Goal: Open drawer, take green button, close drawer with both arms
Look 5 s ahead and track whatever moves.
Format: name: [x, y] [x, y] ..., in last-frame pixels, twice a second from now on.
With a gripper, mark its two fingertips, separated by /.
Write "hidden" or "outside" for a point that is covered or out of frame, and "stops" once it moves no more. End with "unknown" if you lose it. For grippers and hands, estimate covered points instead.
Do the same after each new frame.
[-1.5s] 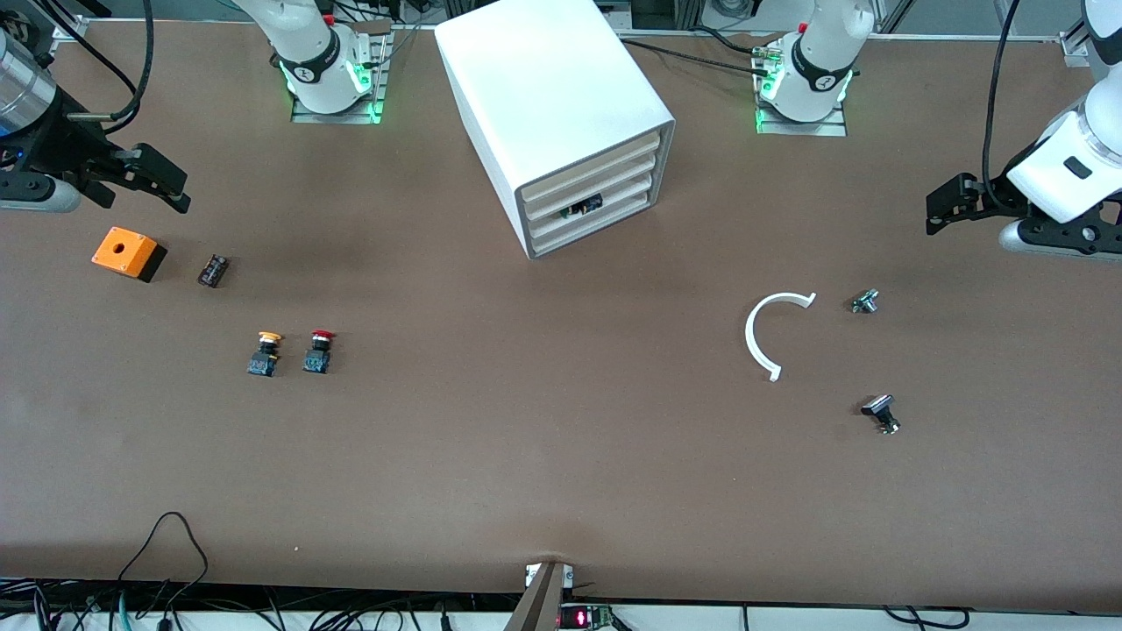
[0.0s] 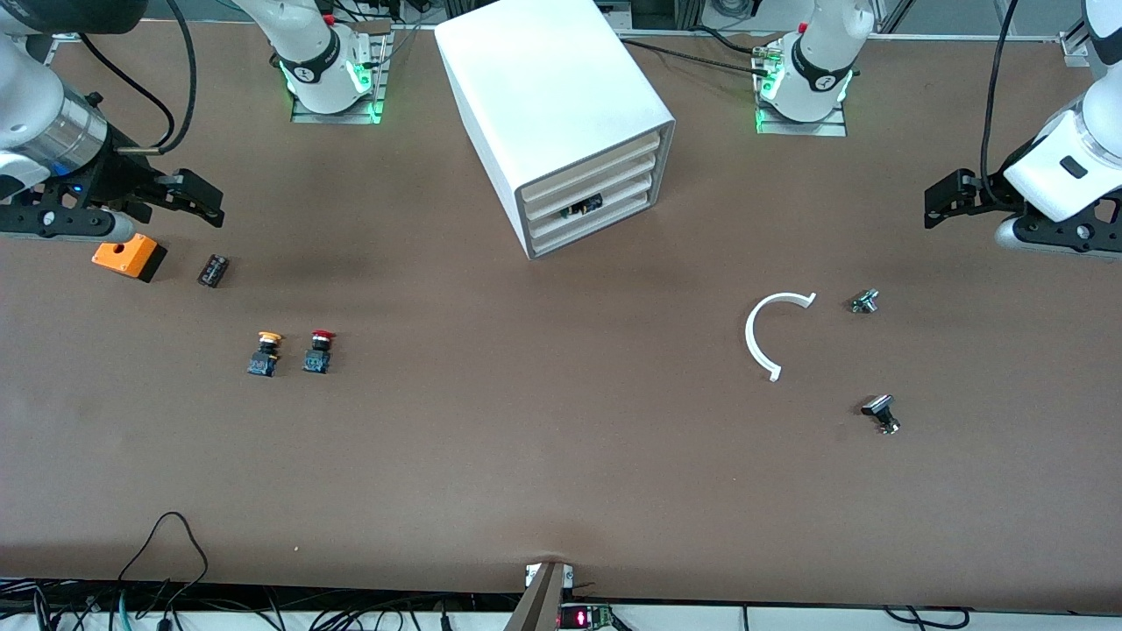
robot's left gripper: [929, 222]/[1000, 230] [927, 220]/[999, 227] [891, 180]/[956, 191] [811, 159]/[857, 177] [734, 205]/[756, 232] [682, 221]/[694, 246] [652, 219]/[656, 238] [640, 204]/[642, 223] [624, 193]/[626, 208] [622, 197]/[624, 210] [620, 192]/[621, 196]
robot's right gripper: [151, 217]/[217, 221] [193, 237]/[256, 244] [238, 267]/[297, 276] [281, 277]/[338, 288] [294, 275]/[351, 288] [300, 276]/[357, 290] [326, 282]/[382, 297] [348, 287]/[404, 304] [382, 292]/[436, 310] [413, 284]/[464, 307] [431, 286]/[481, 312]

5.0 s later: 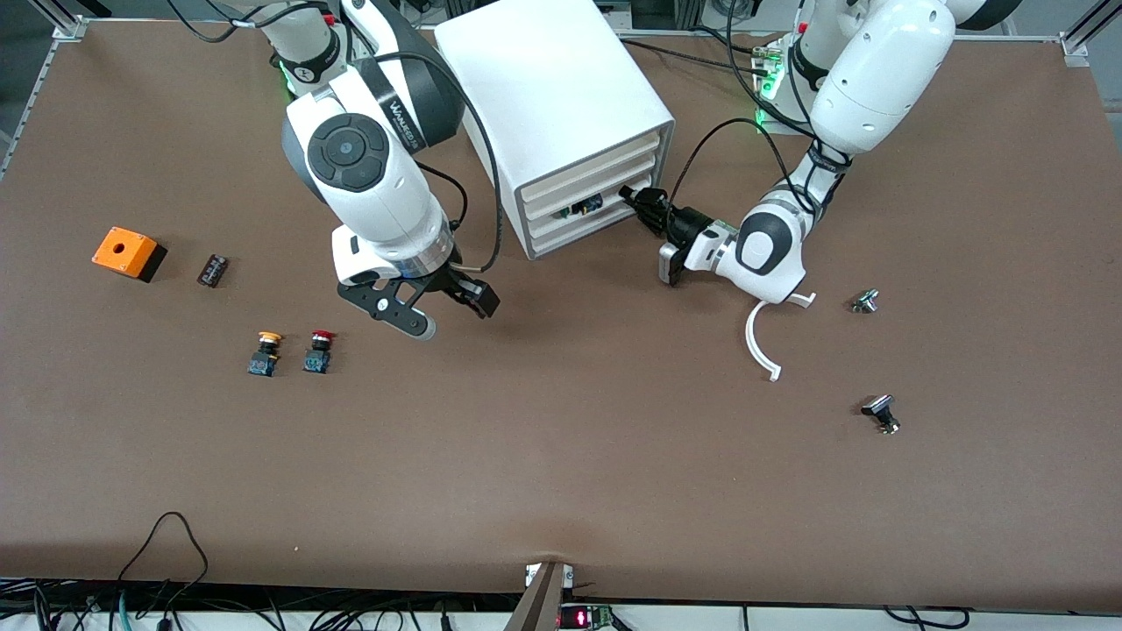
white drawer: [572, 177] [587, 200] [603, 223] [608, 231] stops
green button: [582, 207] [598, 233] [615, 260] [621, 270] [621, 270] [621, 270] [621, 270] [611, 274] [588, 283] [507, 310] [425, 325]
robot's left gripper: [620, 192]/[621, 196] [649, 230]/[650, 234] [661, 256]/[663, 261] [681, 263]/[695, 281] [726, 262]/[760, 280] [797, 271]/[852, 284] [865, 251]/[933, 264] stops
robot's right gripper: [432, 287]/[481, 313] [440, 299]/[488, 327] [468, 298]/[512, 330] [531, 279]/[568, 317] [584, 258]/[612, 297] [599, 246]/[624, 284] [606, 247]/[630, 283] [615, 257]/[626, 273] [603, 267]/[616, 283] [508, 301]/[527, 314] [425, 305]/[447, 311]

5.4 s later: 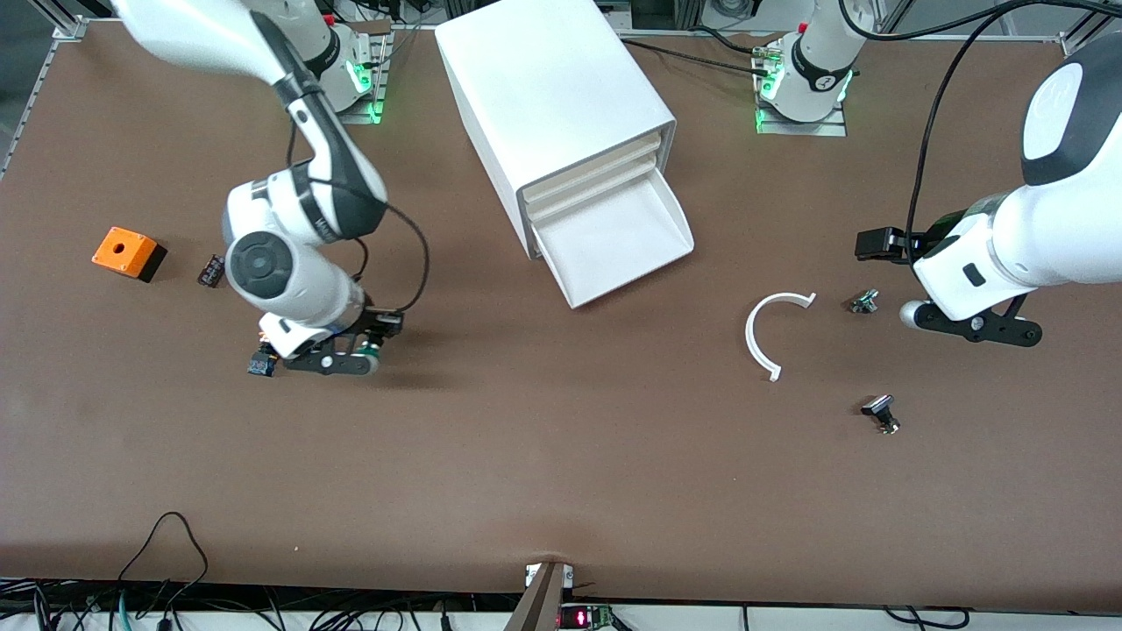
robot's left gripper: [862, 253]/[930, 265] [862, 253]/[930, 265] [865, 257]/[933, 267] [891, 270]/[959, 277] [924, 274]/[992, 278] [915, 282]/[981, 283] [908, 287]/[974, 287] [912, 298]/[976, 294] [854, 332]/[910, 318] [805, 346]/[860, 331] [742, 388]/[793, 370]
robot's right gripper: [368, 329]/[390, 331] [350, 340]/[370, 341] [353, 342]/[372, 342] [340, 344]/[373, 345] [313, 347]/[361, 349] [286, 333]/[339, 334] [240, 285]/[300, 286] [150, 248]/[217, 254] [89, 205]/[162, 213] [81, 188]/[155, 197] [70, 191]/[141, 204]

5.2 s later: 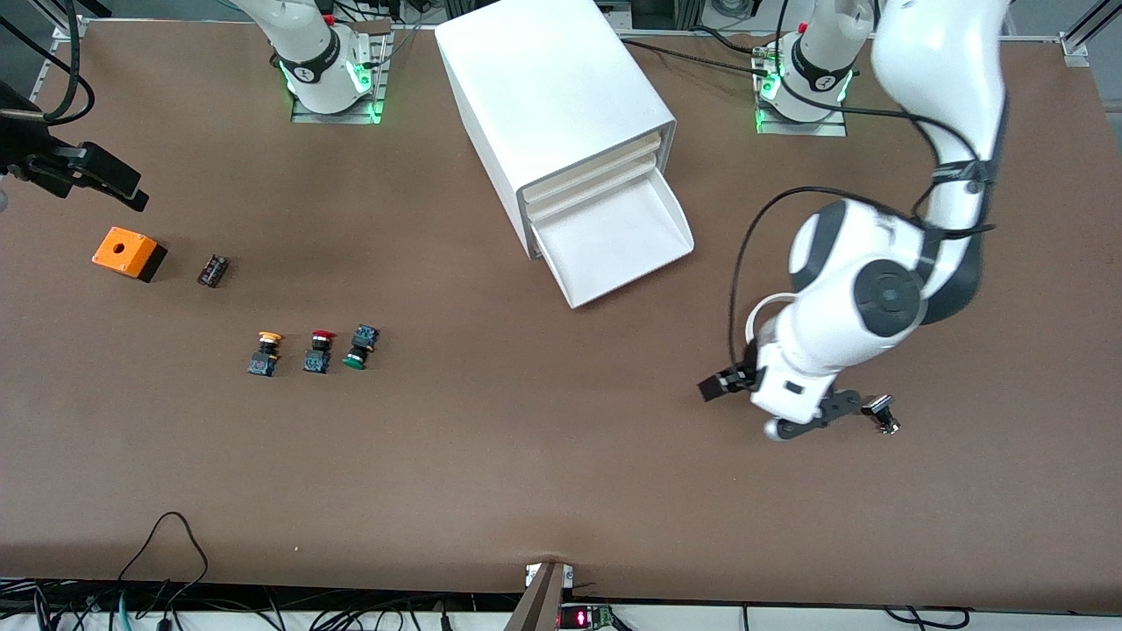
white drawer: [608, 231] [608, 231] [608, 231] [608, 231] [601, 221] [588, 200] [575, 183] stops
robot's left gripper: [706, 392]/[754, 372] [639, 354]/[684, 334] [637, 349]/[681, 331] [628, 342]/[672, 326] [599, 307]/[642, 295] [579, 273]/[622, 260] [572, 242]/[615, 231] [563, 231]/[607, 220] [579, 240]/[624, 227] [655, 290]/[707, 272] [831, 309]/[894, 304]

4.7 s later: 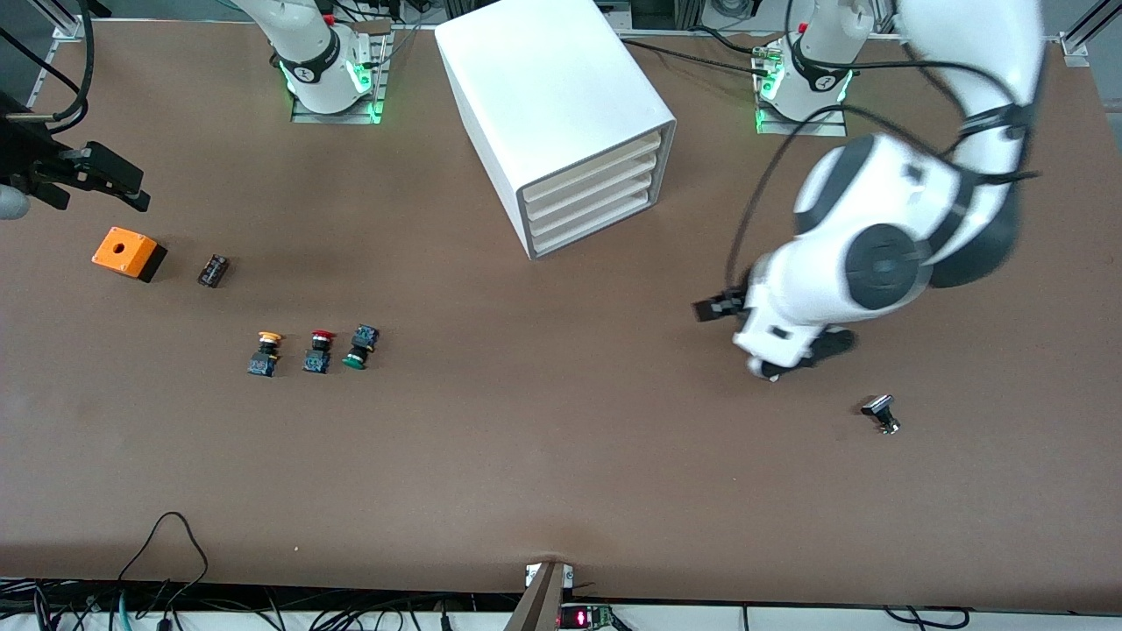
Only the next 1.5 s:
robot's left gripper: [703, 306]/[758, 287] [892, 304]/[959, 304] [933, 266]/[1004, 267] [934, 265]/[1004, 266]

